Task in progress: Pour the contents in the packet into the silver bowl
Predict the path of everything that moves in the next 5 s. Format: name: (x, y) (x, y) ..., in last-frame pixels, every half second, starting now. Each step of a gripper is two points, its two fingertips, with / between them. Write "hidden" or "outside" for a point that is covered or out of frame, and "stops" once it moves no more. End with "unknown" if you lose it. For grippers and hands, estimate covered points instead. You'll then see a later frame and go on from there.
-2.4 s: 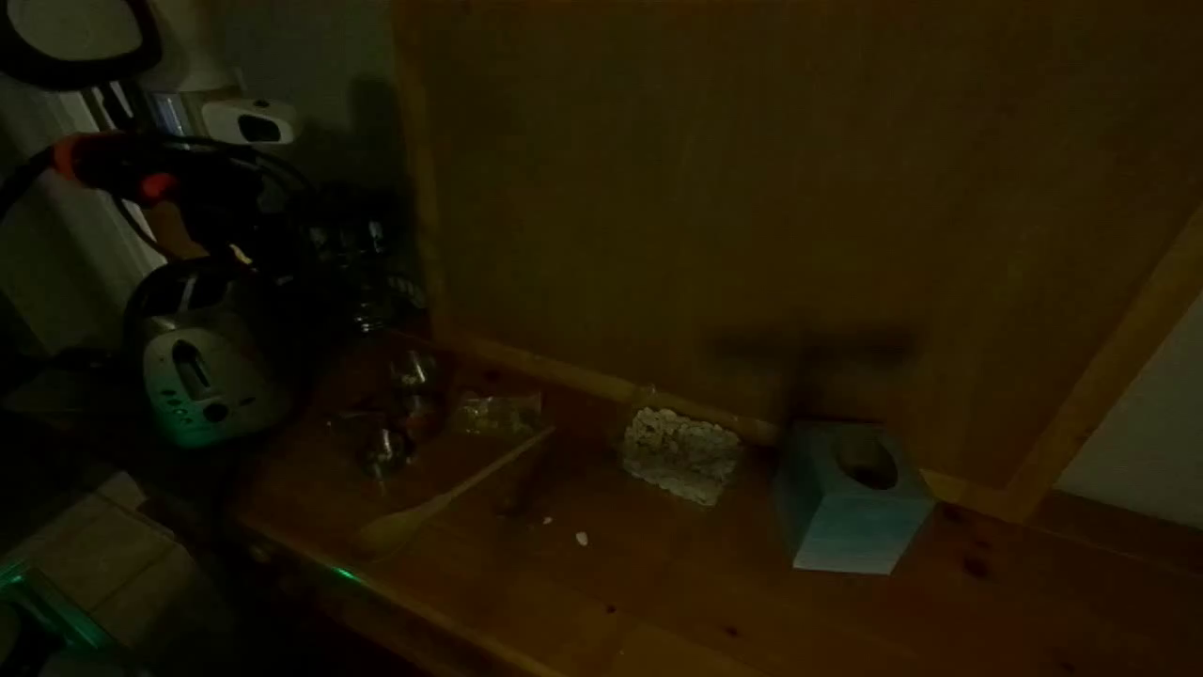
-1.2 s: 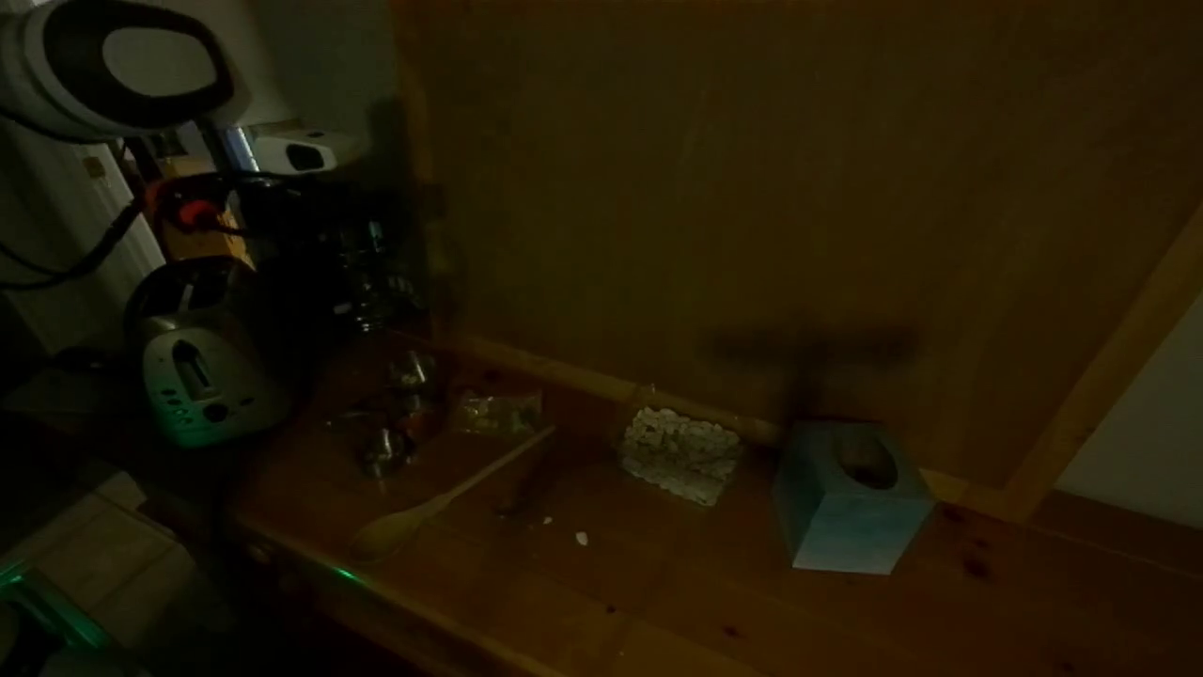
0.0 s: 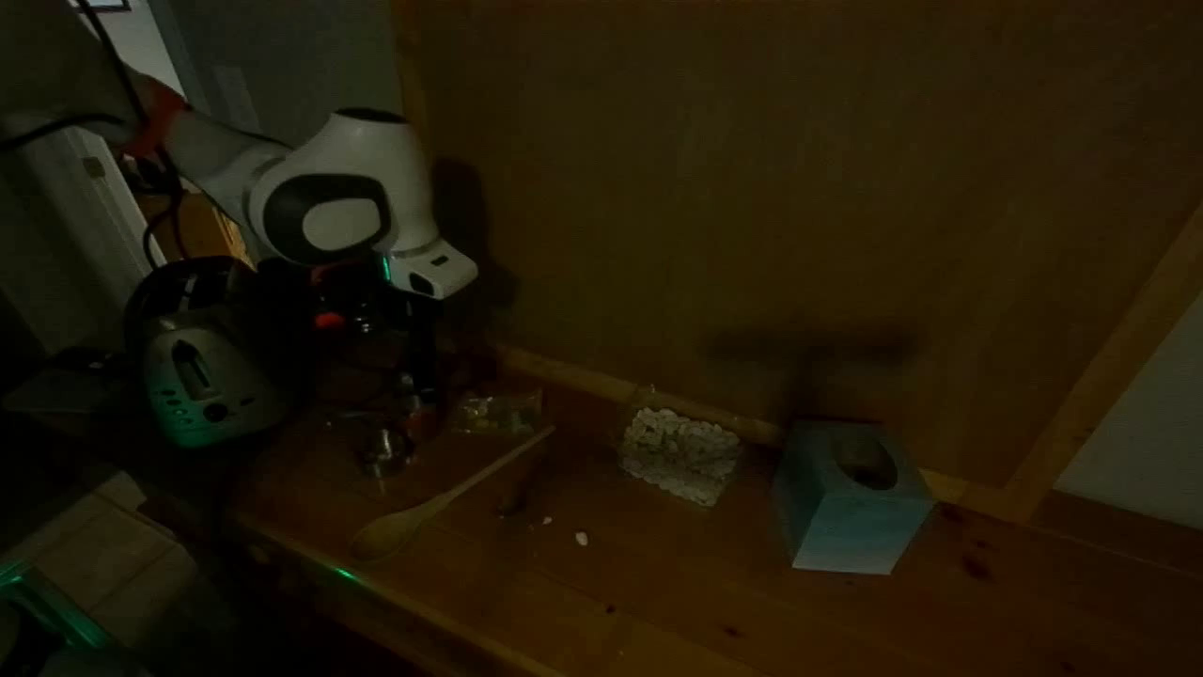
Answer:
clear plastic packet: (498, 412) (498, 412) (498, 412) (502, 411) (506, 411) (509, 410) (499, 405) (466, 405) (429, 407) (392, 408) (388, 410)
gripper: (431, 398)/(429, 361) (478, 404)/(476, 365) (492, 406)/(490, 384) (493, 413)/(489, 390) (490, 403)/(489, 400) (504, 395)/(504, 394) (492, 387)/(492, 386) (466, 380)/(466, 379) (432, 377)/(432, 376) (394, 387)/(394, 386) (373, 393)/(373, 392)

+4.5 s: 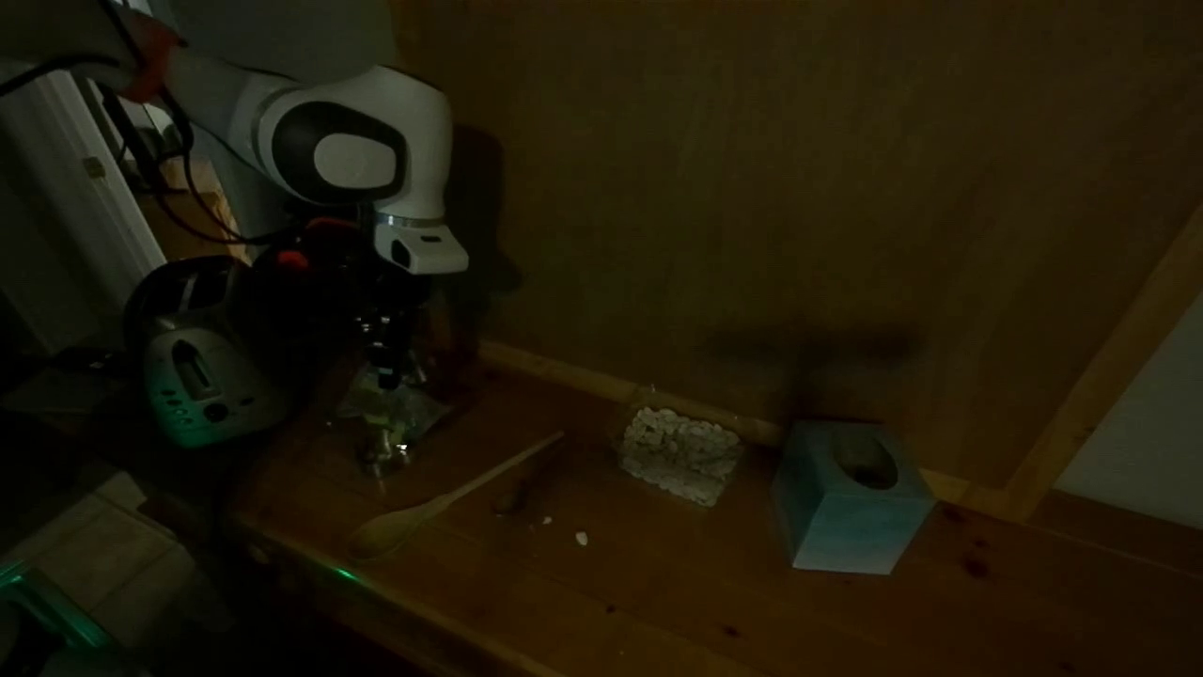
gripper: (391, 388)/(392, 387) (373, 392)/(373, 391) (386, 390)/(386, 389) (383, 402)/(384, 401) (385, 402)/(385, 401) (395, 406)/(396, 405) (370, 413)/(370, 412) (371, 398)/(372, 397) stops

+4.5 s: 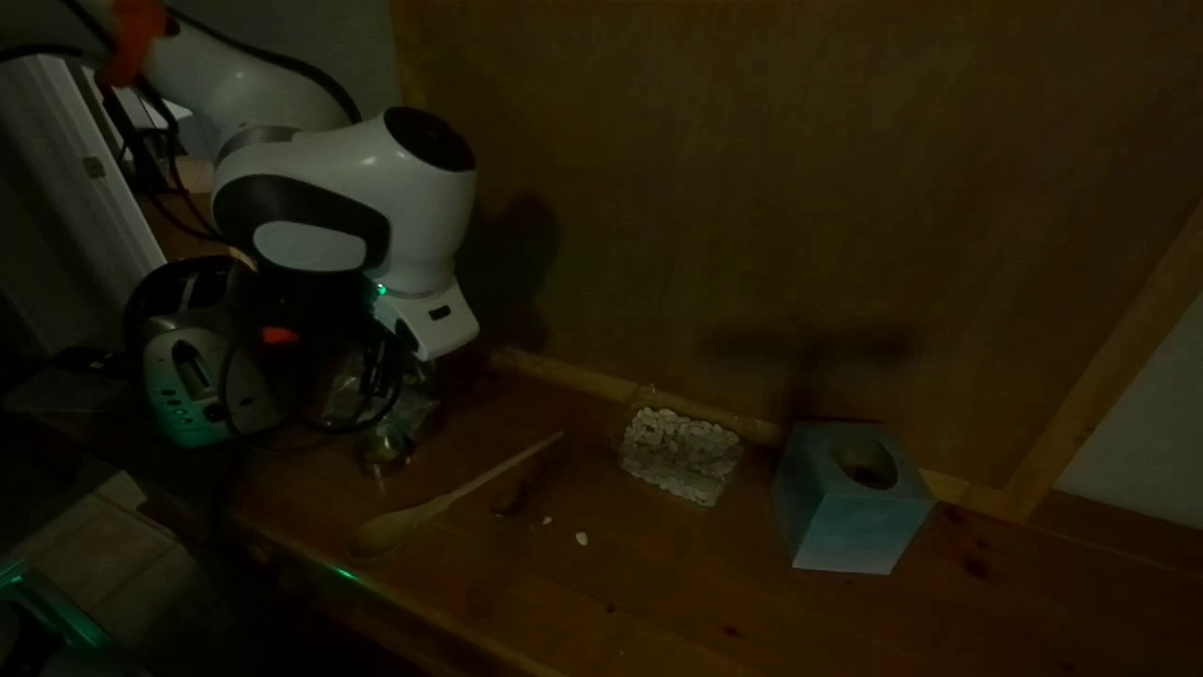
gripper: (377, 392)/(377, 390) (374, 392)/(374, 390) (368, 395)/(369, 394) (372, 402)/(373, 401) (373, 397)/(373, 396) (373, 411)/(374, 410) (364, 413)/(364, 411) (364, 405)/(364, 403) stops

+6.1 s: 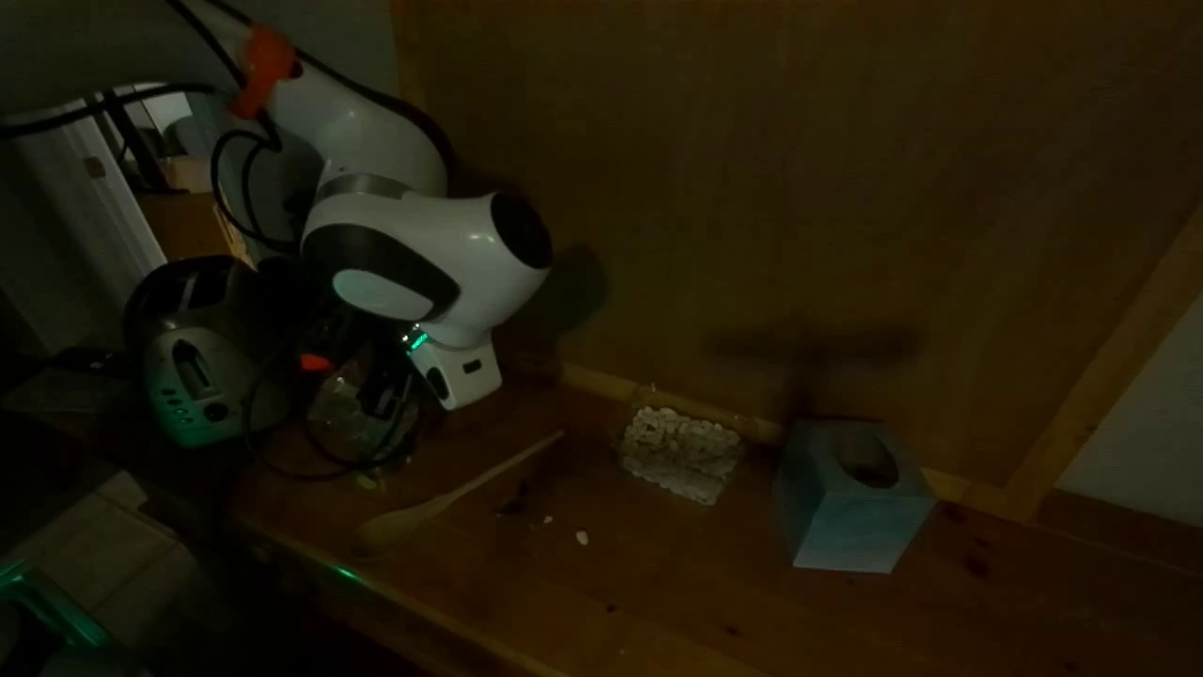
clear plastic packet: (355, 408) (355, 408) (357, 411) (365, 415) (369, 414) (372, 414) (375, 415) (378, 420) stops

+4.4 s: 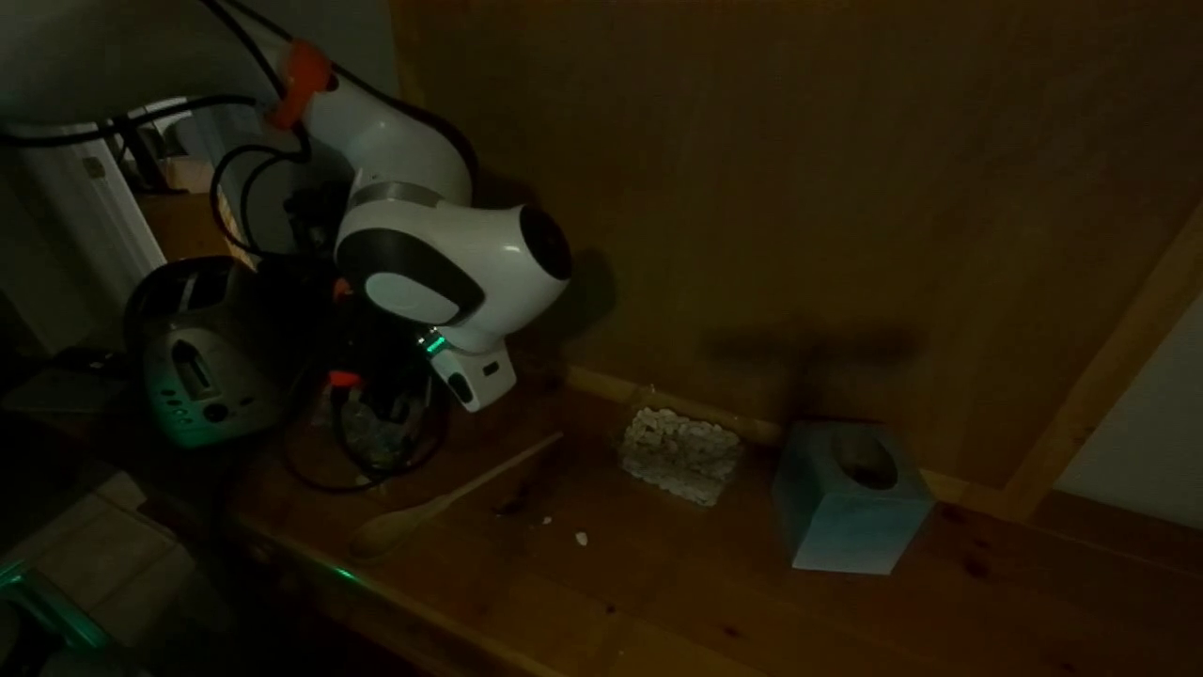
clear plastic packet: (382, 425) (384, 425) (387, 426) (382, 432) (383, 419) (412, 419) (441, 418) (464, 421) (474, 423) (490, 393) (487, 388)
gripper: (369, 403)/(369, 402) (369, 403)/(369, 401) (374, 403)/(374, 402) (367, 405)/(367, 404) (372, 395)/(372, 394) (404, 379)/(404, 378) (437, 385)/(437, 384) (454, 403)/(455, 402) (461, 414)/(468, 402) (467, 407)/(484, 376) (470, 401)/(486, 362)

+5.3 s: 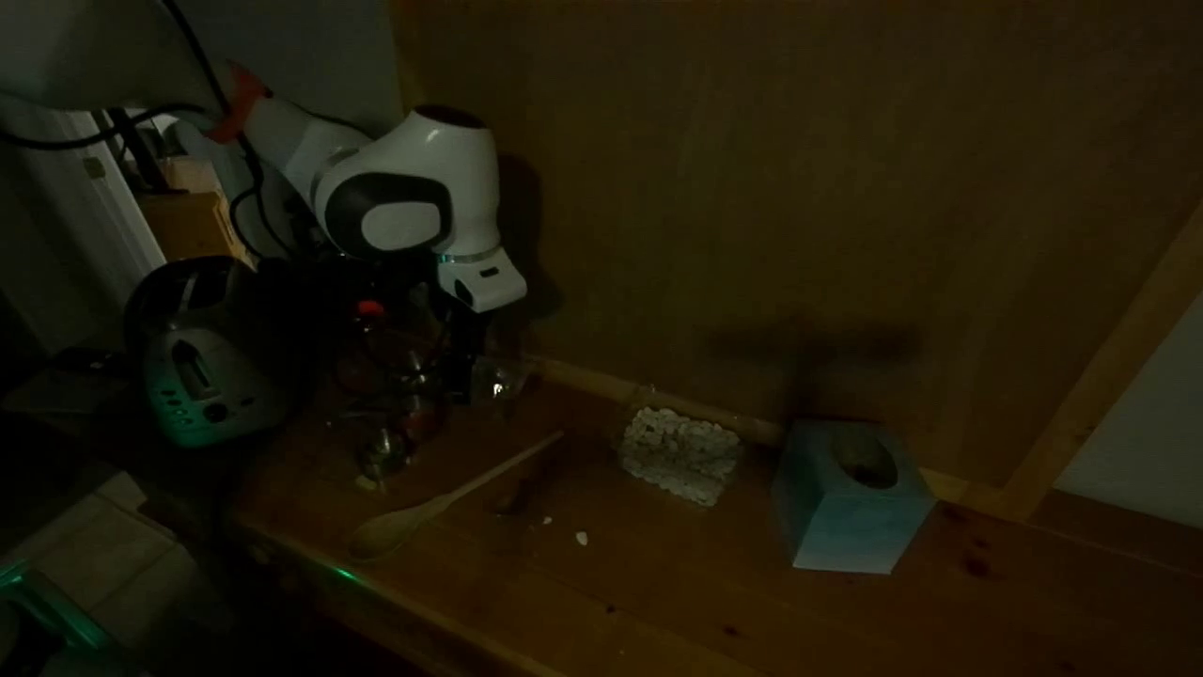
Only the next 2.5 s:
clear plastic packet: (485, 385) (483, 399) (481, 410) stops
gripper: (464, 402)/(479, 361) (459, 428)/(475, 387) (480, 423)/(495, 382) (499, 389)/(513, 346) (481, 348)/(495, 304) (469, 333)/(483, 289)

